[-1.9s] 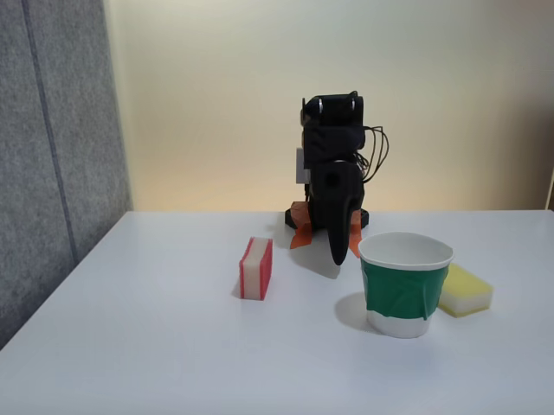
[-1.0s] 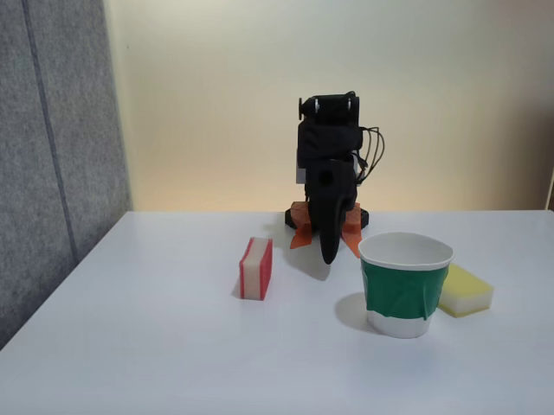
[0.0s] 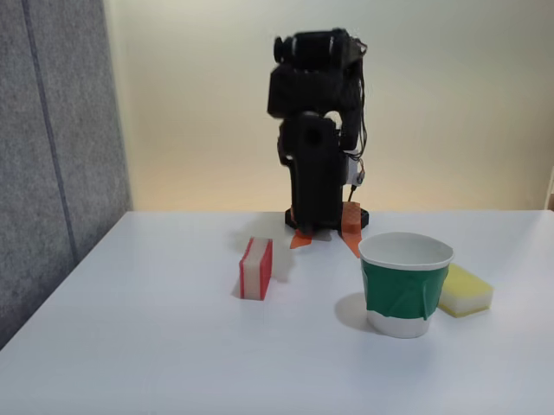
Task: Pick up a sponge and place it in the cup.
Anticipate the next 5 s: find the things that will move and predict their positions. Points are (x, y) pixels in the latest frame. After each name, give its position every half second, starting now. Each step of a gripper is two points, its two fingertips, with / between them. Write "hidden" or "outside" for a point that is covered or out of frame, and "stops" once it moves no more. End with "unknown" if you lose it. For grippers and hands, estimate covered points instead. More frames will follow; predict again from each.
black robot gripper: (303, 230)/(306, 233) (280, 199)/(287, 201) (273, 211)/(290, 214) (301, 230)/(321, 233) (286, 224)/(313, 228) (266, 226)/(301, 232) (244, 235)/(286, 242) (232, 240)/(278, 250) (236, 240)/(281, 254) (240, 241)/(284, 259) (224, 226)/(280, 253)

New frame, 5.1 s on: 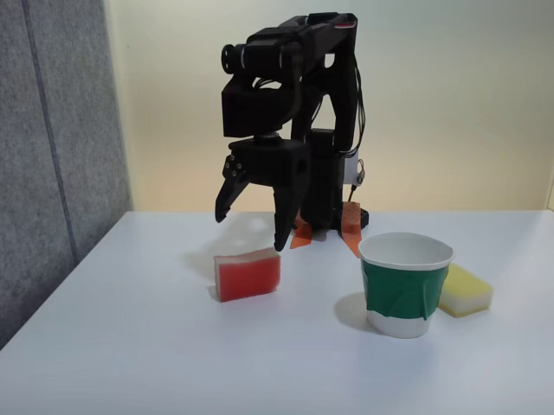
red and white sponge: (248, 275) (248, 275) (248, 268) (365, 210) (426, 214) (405, 254) (399, 270) stops
black robot gripper: (218, 220)/(278, 251) (217, 255)/(257, 279) (259, 262)/(274, 278) (374, 215)/(392, 230) (427, 213)/(461, 217) (370, 221)/(416, 218) (337, 226)/(366, 227) (339, 250)/(349, 253) (339, 261)/(341, 265) stops

